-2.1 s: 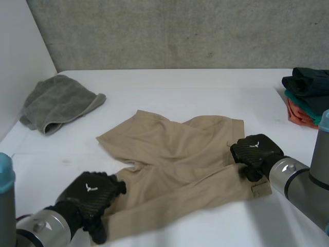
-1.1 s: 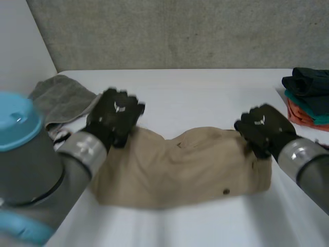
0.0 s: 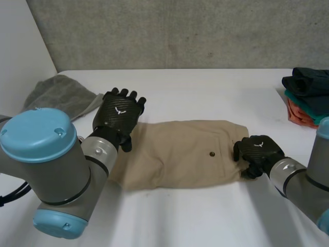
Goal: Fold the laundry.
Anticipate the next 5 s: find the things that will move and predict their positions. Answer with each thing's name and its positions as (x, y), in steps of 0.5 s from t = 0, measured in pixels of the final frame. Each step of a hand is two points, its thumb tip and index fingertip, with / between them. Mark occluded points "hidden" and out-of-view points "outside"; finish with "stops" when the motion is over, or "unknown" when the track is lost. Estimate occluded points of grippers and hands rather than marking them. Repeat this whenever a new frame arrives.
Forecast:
tan shorts: (177, 154) (206, 160) (187, 166) (176, 170) (176, 173) (174, 174) (171, 174) (223, 101) (284, 38) (311, 78) (309, 79)
left robot hand: (127, 150)/(143, 100) (125, 145)/(140, 92) (127, 120)/(139, 61) (148, 140)/(159, 84) (155, 190)/(166, 140) (167, 144)/(190, 87) (194, 145)/(233, 86) (199, 113)/(235, 46) (198, 81)/(230, 6) (200, 101)/(240, 31) (199, 93)/(237, 23)
right robot hand: (244, 174)/(236, 158) (292, 147)/(282, 132) (235, 146)/(221, 105) (205, 154)/(189, 105) (206, 175)/(189, 132) (216, 184)/(192, 135) (201, 196)/(180, 147) (250, 116)/(236, 82) (303, 33)/(296, 13) outside outside

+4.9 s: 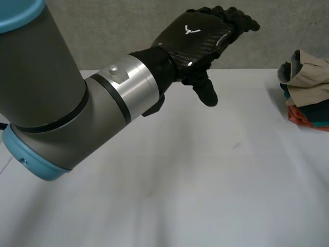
gray towel: (60, 104) (60, 104) (60, 104) (63, 101) (96, 64) (183, 146) (185, 148) (179, 130) (170, 83) (174, 119) (176, 131)
left robot hand: (212, 103)/(258, 27) (145, 53)/(156, 5) (44, 103)/(59, 67) (58, 109)/(62, 84) (80, 42)/(88, 23) (159, 129)/(171, 102) (148, 155)/(156, 120) (145, 99)/(149, 76) (118, 55)/(123, 38) (114, 131)/(121, 114) (110, 159)/(118, 139)
right robot hand: outside outside (235, 170)/(210, 126) (237, 177)/(212, 132) (246, 169)/(224, 123) (267, 151)/(255, 102) (235, 170)/(226, 126) (226, 103)/(224, 79) (231, 67)/(223, 45) (227, 134)/(210, 93) (227, 139)/(206, 110)

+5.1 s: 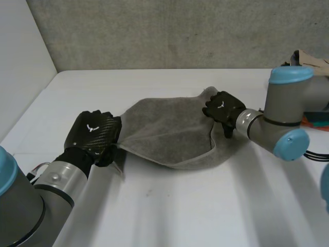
gray towel: (176, 132) (176, 105) (173, 58) (170, 11) (168, 64) (166, 116) (170, 136) (175, 148) (180, 160) (180, 154) (180, 152)
left robot hand: (109, 161)/(118, 140) (77, 116)/(84, 100) (65, 60)/(71, 50) (53, 4)/(58, 0) (60, 77)/(67, 64) (67, 150)/(76, 127) (71, 162)/(82, 138) (73, 159)/(87, 135) (75, 156)/(93, 133) (91, 138)/(109, 105) (97, 135)/(112, 92)
right robot hand: (228, 136)/(205, 111) (264, 70)/(253, 54) (282, 37)/(273, 27) (301, 4)/(293, 0) (285, 68)/(277, 60) (269, 133)/(262, 120) (272, 149)/(262, 133) (279, 152)/(266, 135) (285, 156)/(270, 137) (274, 137)/(260, 105) (284, 169)/(269, 134)

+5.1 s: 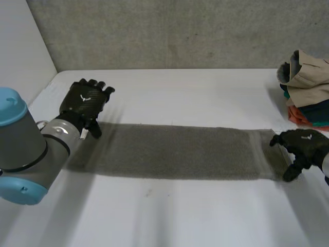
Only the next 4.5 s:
gray towel: (180, 152) (180, 151) (180, 155) (180, 160) (177, 160) (174, 161) (169, 162) (165, 162) (164, 160) (162, 155)
left robot hand: (98, 136)/(112, 90) (99, 138)/(113, 93) (103, 134)/(117, 86) (106, 129)/(121, 78) (133, 142)/(147, 94) (159, 156)/(172, 109) (162, 171)/(172, 125) (155, 163)/(174, 114) (178, 140)/(216, 87) (180, 146)/(220, 94)
right robot hand: (287, 178)/(271, 144) (290, 166)/(284, 153) (240, 166)/(224, 141) (189, 166)/(163, 129) (197, 160)/(178, 119) (205, 153)/(194, 110) (202, 160)/(193, 116) (186, 188)/(171, 144) (178, 197)/(160, 154) (173, 183)/(160, 148)

